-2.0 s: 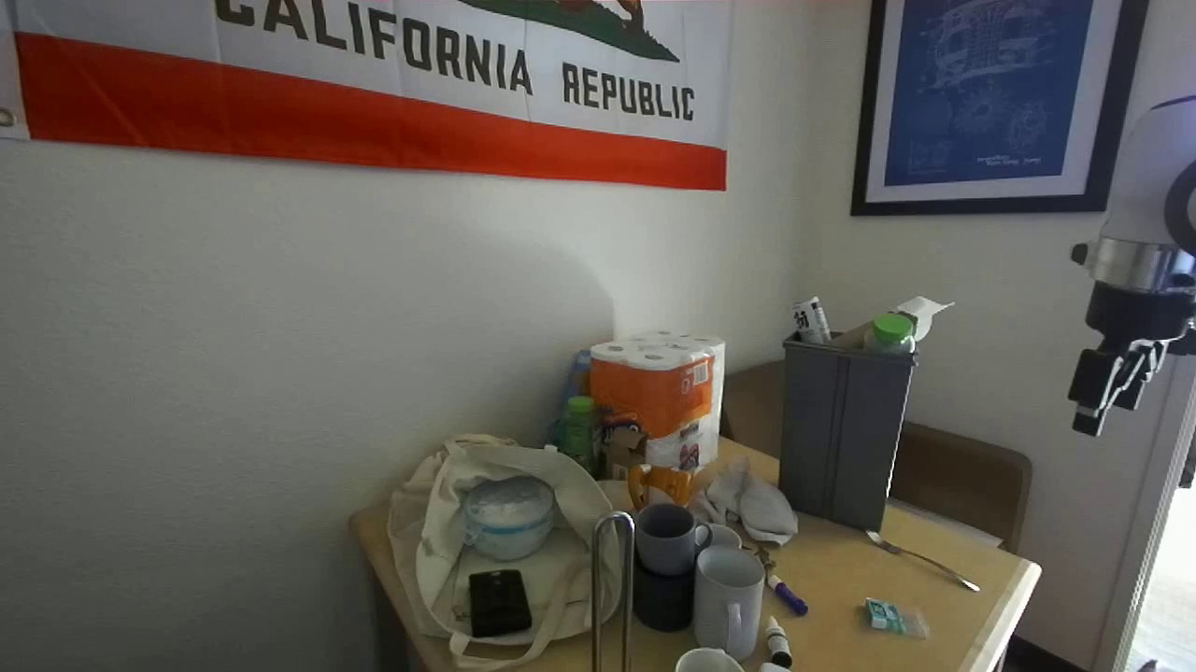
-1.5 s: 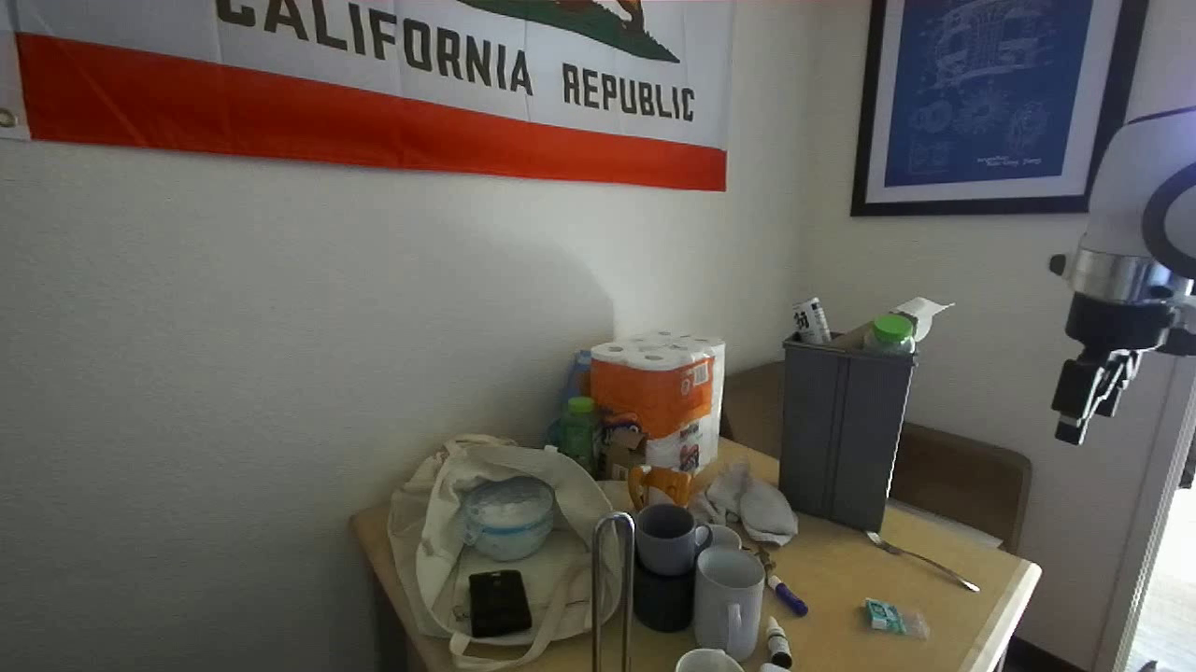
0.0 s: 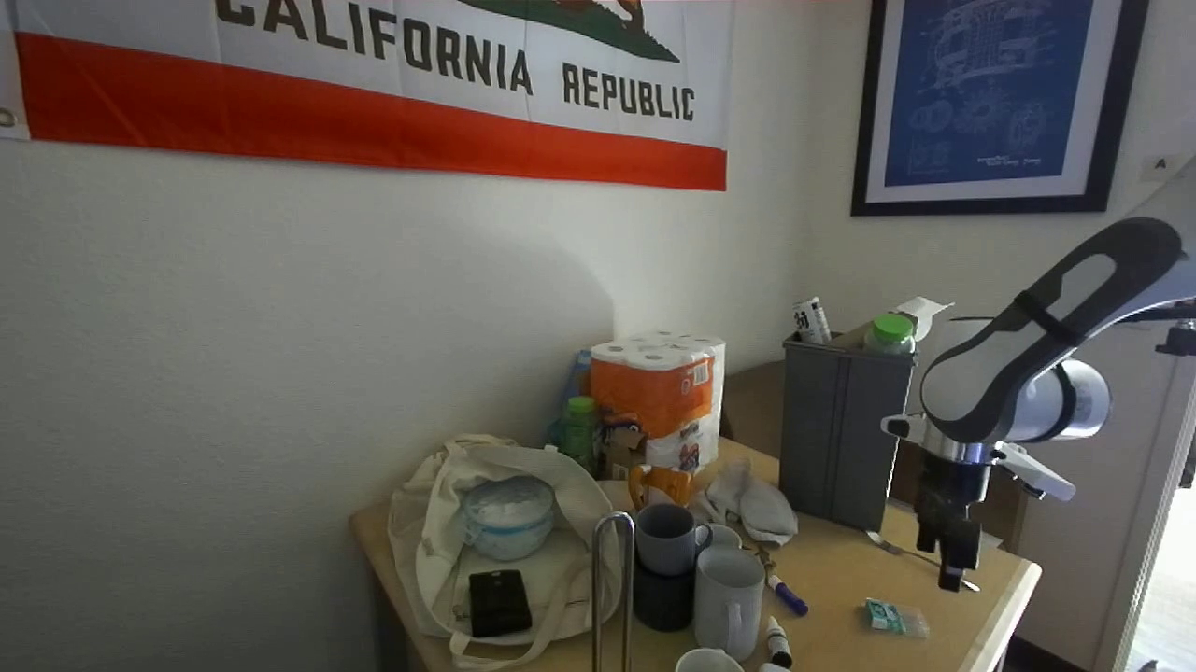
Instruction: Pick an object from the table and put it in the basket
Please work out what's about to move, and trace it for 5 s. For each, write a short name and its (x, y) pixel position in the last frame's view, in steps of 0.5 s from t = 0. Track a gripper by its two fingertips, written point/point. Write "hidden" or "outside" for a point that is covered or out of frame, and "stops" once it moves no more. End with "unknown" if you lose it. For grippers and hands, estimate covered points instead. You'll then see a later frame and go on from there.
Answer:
small teal and clear packet: (895, 618) (895, 618) (895, 618) (893, 618) (885, 621) (877, 623) (817, 622) (799, 601) (778, 549) (727, 504) (657, 500)
gripper: (926, 550)/(948, 586) (922, 551)/(943, 585) (917, 579)/(939, 616) (906, 597)/(926, 638) (902, 608)/(915, 641) (898, 613)/(906, 636) (819, 614)/(826, 639) (811, 597)/(814, 619) (790, 545)/(793, 565) (736, 486)/(738, 506) (659, 502)/(660, 525)

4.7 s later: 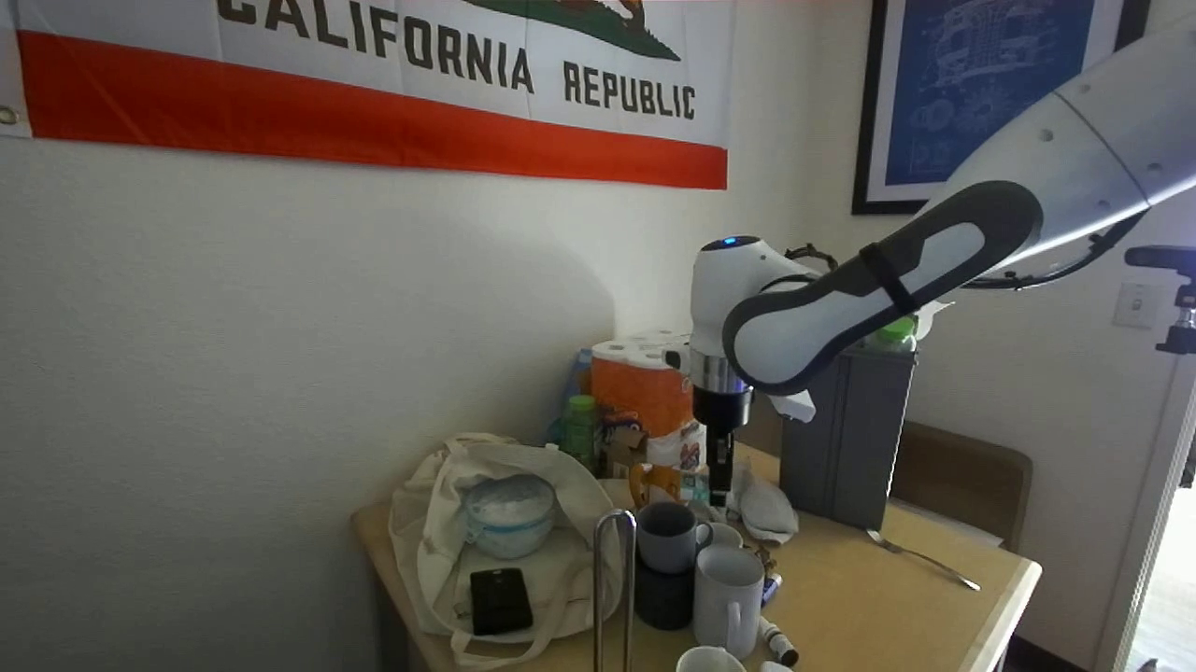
small teal and clear packet: (708, 491) (631, 505) (576, 510) (549, 512) (548, 526) (543, 551) (540, 566) stops
gripper: (713, 484)/(714, 504) (635, 507)/(635, 531) (583, 500)/(581, 524) (560, 505)/(558, 530) (559, 510)/(556, 538) (556, 493)/(550, 540) (557, 486)/(548, 529) (589, 463)/(579, 499) (671, 433)/(662, 459) (788, 457)/(780, 479) (842, 524)/(844, 547)

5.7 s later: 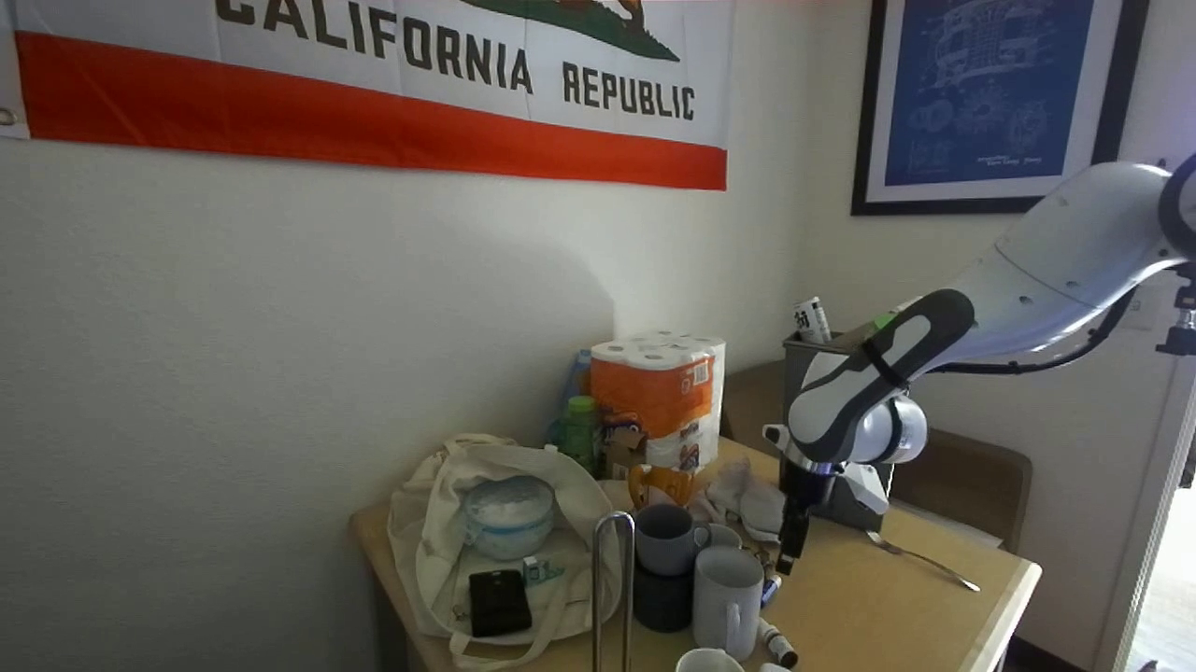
bunch of keys: (757, 558) (757, 558) (757, 559) (755, 561) (748, 549) (741, 516) (727, 481) (688, 444) (630, 423) (594, 457) (558, 492)
gripper: (786, 542)/(784, 571) (767, 544)/(764, 574) (758, 550)/(755, 568) (755, 555)/(753, 564) (751, 549)/(751, 554) (751, 507)/(749, 512) (743, 468)/(741, 474) (699, 426)/(697, 433) (639, 397)/(637, 405) (591, 421)/(588, 428) (563, 454)/(559, 462)

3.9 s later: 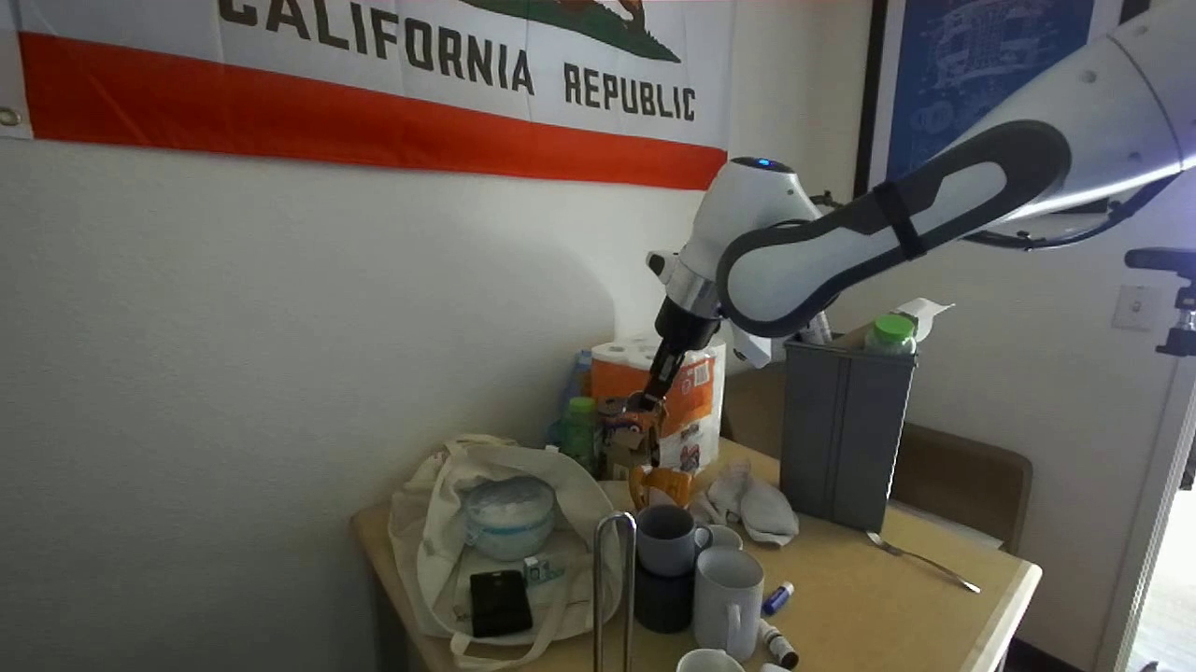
bunch of keys: (635, 418) (599, 453) (563, 487) (536, 524) (542, 566) stops
gripper: (648, 398)/(646, 405) (595, 416)/(592, 423) (566, 451)/(562, 458) (555, 448)/(546, 468) (571, 427)/(556, 459) (630, 408)/(616, 436) (723, 399)/(709, 423) (781, 483)/(784, 506) (818, 567)/(849, 594) (792, 574)/(833, 602) (781, 585)/(826, 614)

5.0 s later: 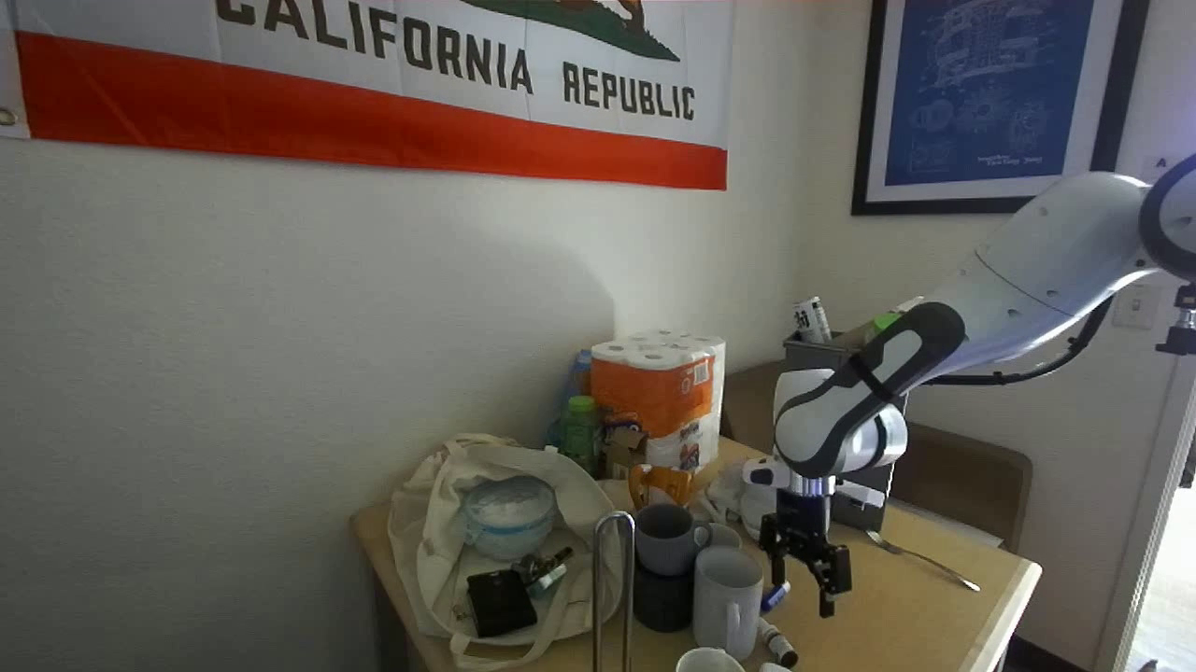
blue and white tube: (772, 599) (774, 604) (777, 610) (771, 607) (758, 566) (743, 516) (678, 469) (600, 467) (570, 485) (559, 512) (565, 547)
gripper: (781, 585)/(826, 614) (768, 582)/(814, 612) (776, 604)/(797, 620) (775, 604)/(785, 612) (777, 574)/(783, 581) (755, 513)/(758, 522) (678, 465)/(680, 474) (594, 456)/(593, 465) (555, 495)/(554, 505) (554, 513)/(552, 523) (555, 492)/(549, 523)

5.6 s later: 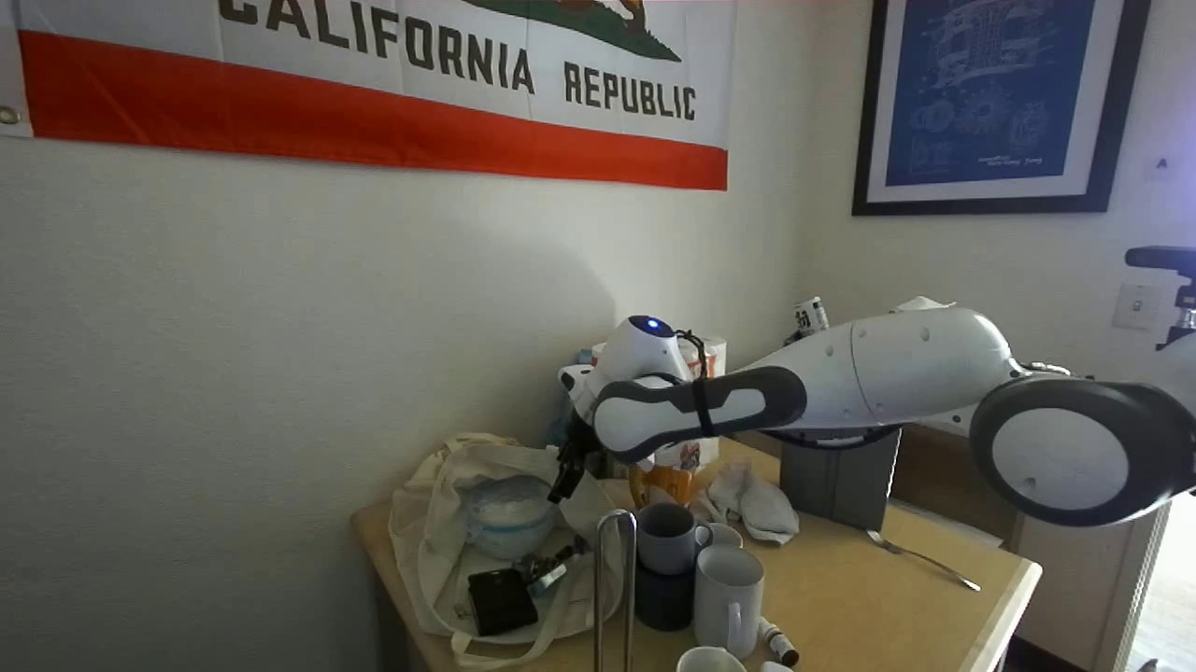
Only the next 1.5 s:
gripper: (562, 462)/(555, 499) (600, 418)/(593, 448) (664, 397)/(659, 420) (714, 415)/(709, 433)

